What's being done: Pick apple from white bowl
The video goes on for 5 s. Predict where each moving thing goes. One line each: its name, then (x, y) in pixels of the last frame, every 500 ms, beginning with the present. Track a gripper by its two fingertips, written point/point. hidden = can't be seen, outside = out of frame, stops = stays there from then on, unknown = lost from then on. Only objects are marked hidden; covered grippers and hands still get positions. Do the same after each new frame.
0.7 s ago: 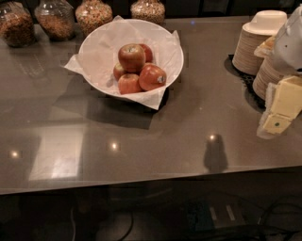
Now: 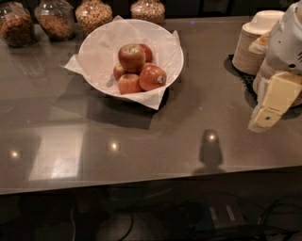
robot gripper with yellow fingers: (256, 130)/(252, 126) (225, 109)/(221, 105) (193, 88)/(190, 83) (169, 75)/(167, 69) (161, 78)/(160, 71) (144, 78)/(144, 70) (137, 81)/(138, 72) (134, 85)/(135, 75) (134, 90)/(137, 78) (138, 90)/(140, 76) (141, 90)/(143, 75)

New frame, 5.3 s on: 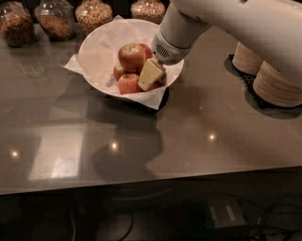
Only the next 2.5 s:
red apple with sticker: (152, 78) (152, 78) (153, 78) (153, 77) (149, 77) (146, 76)
robot gripper with yellow fingers: (143, 89)/(145, 74) (142, 90)/(145, 73) (142, 90)/(146, 73) (142, 90)/(147, 73) (139, 89)/(143, 72) (135, 88)/(140, 72)

